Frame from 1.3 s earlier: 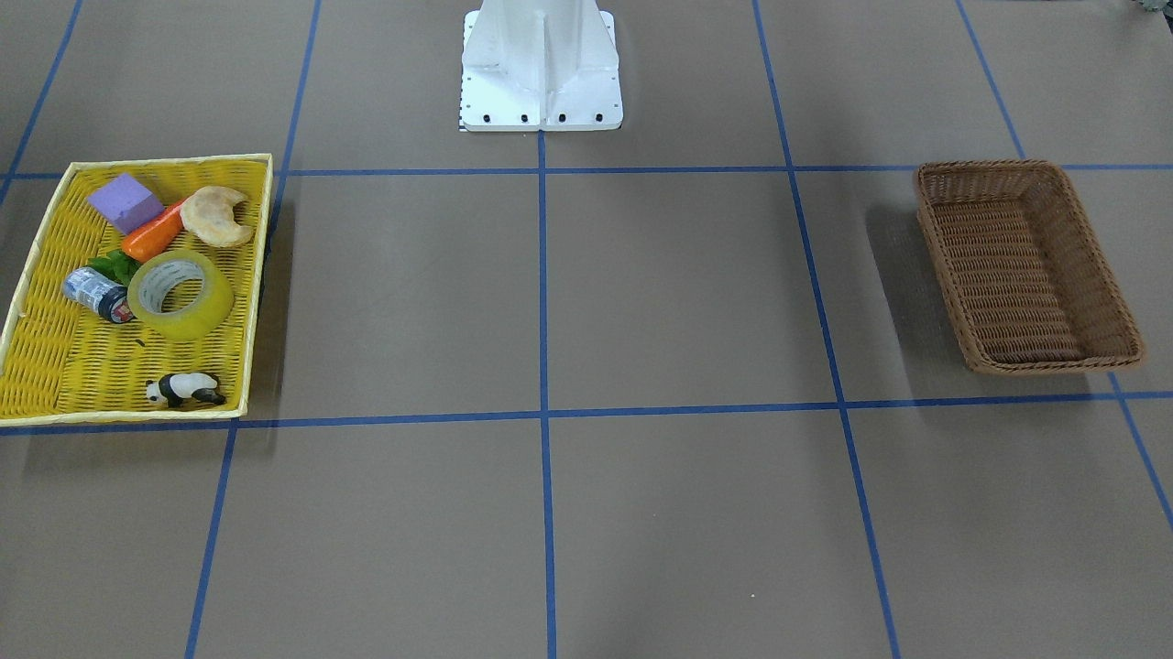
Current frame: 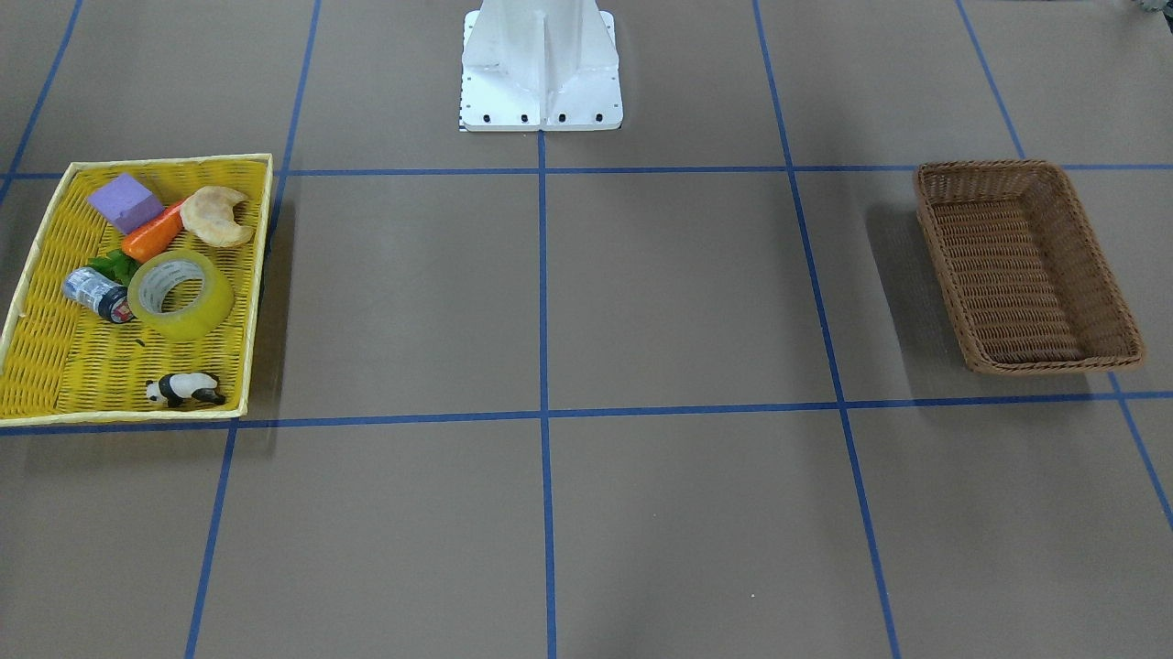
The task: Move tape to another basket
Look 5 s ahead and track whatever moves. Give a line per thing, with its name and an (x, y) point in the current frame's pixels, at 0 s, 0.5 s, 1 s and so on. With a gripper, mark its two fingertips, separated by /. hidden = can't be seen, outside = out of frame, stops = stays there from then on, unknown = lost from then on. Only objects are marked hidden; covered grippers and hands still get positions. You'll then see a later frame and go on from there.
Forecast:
yellow tape roll: (180, 295) (180, 295) (180, 295) (180, 295) (180, 295) (180, 295) (177, 294) (175, 293) (179, 321) (190, 356) (375, 320)
robot's right gripper: outside outside outside (36, 313)/outside (157, 314)/(88, 355) (170, 303)/(112, 339) (174, 299)/(136, 324) (161, 311)/(147, 320) (122, 332)/(106, 342) (165, 379)/(147, 389) (369, 357)/(352, 366)

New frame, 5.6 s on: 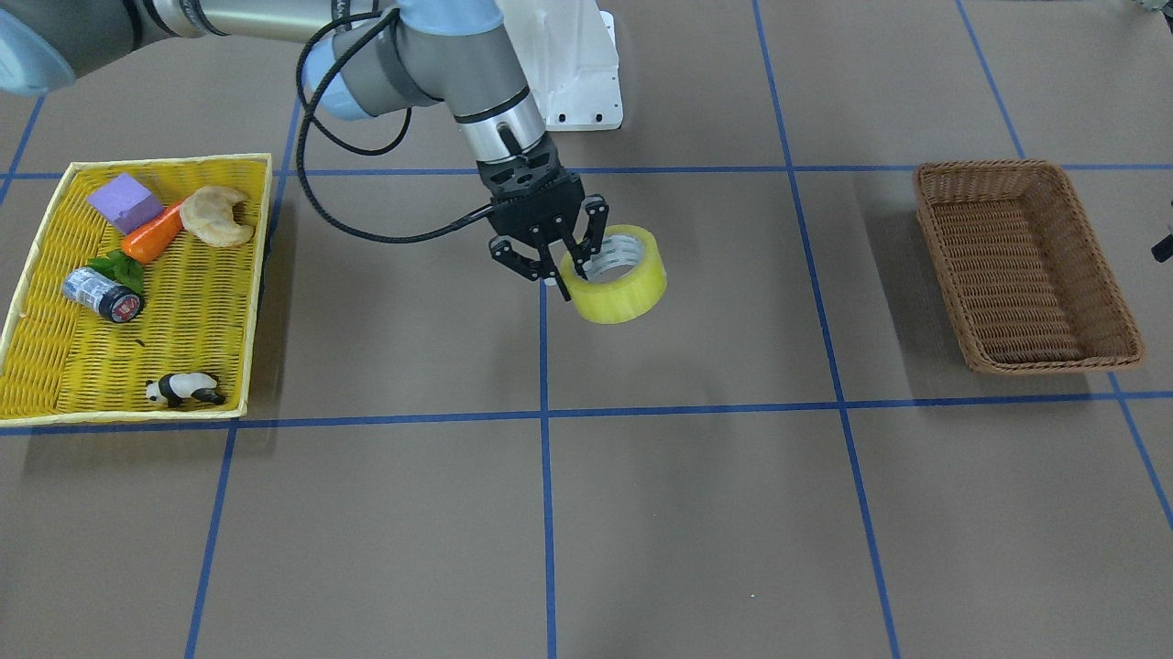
yellow tape roll: (614, 275) (658, 251) (701, 227) (742, 204) (753, 195) (759, 189) (761, 184) (764, 183) (770, 190) (776, 196) (822, 204)
robot's left gripper: outside/(1159, 260) (1113, 299)/(1052, 257) (965, 275)/(918, 221) (873, 254)/(833, 191) (829, 234)/(794, 168) (809, 219)/(777, 152) (796, 211)/(774, 164) (793, 208)/(775, 170) (795, 215)/(778, 177) (807, 223)/(789, 187) (856, 232)/(836, 198)
robot's right gripper: (583, 292)/(567, 299) (658, 257)/(642, 264) (697, 239)/(682, 246) (715, 224)/(700, 231) (728, 213)/(713, 222) (738, 206)/(722, 215) (738, 202)/(722, 212) (745, 187)/(699, 219) (720, 150)/(657, 198) (670, 180)/(603, 225) (479, 339)/(397, 363)

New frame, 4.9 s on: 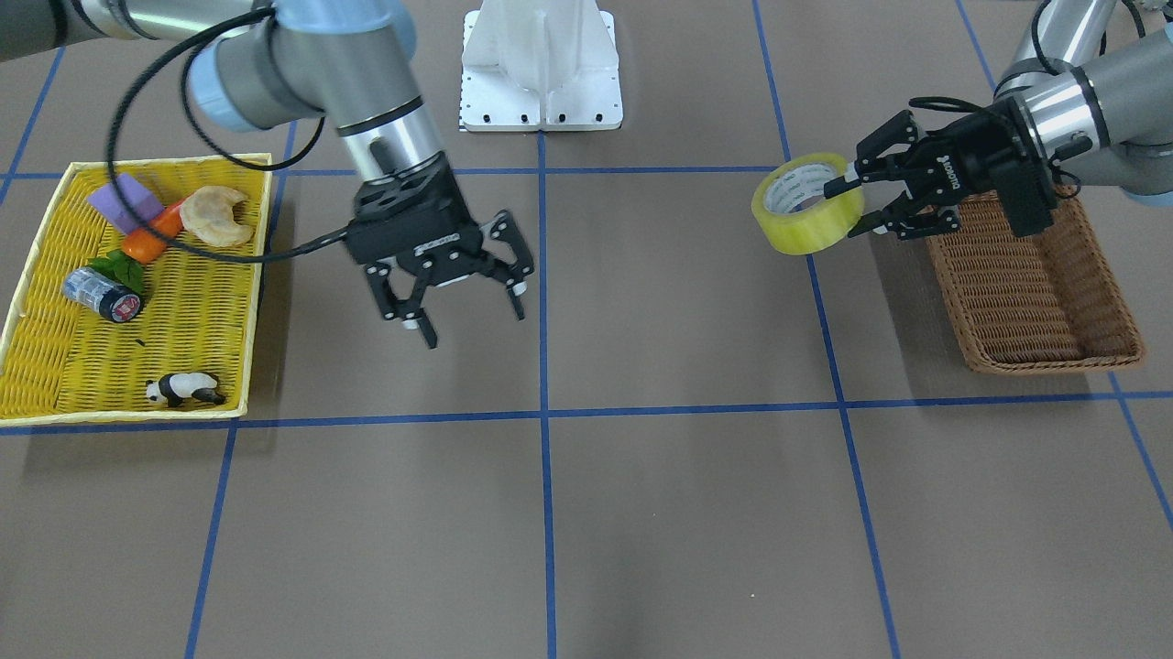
yellow tape roll: (806, 203) (905, 209) (956, 219) (998, 229) (1041, 239) (1011, 271) (984, 297) stops
robot's left gripper: (842, 230)/(823, 196) (943, 234)/(923, 205) (1046, 227)/(1030, 208) (1080, 239)/(1066, 226) (1084, 251)/(1070, 238) (1096, 253)/(1074, 231) (1131, 255)/(1109, 228) outside outside outside outside
robot's right gripper: (518, 317)/(439, 343) (282, 397)/(189, 417) (108, 400)/(5, 427) outside outside outside outside outside outside outside outside

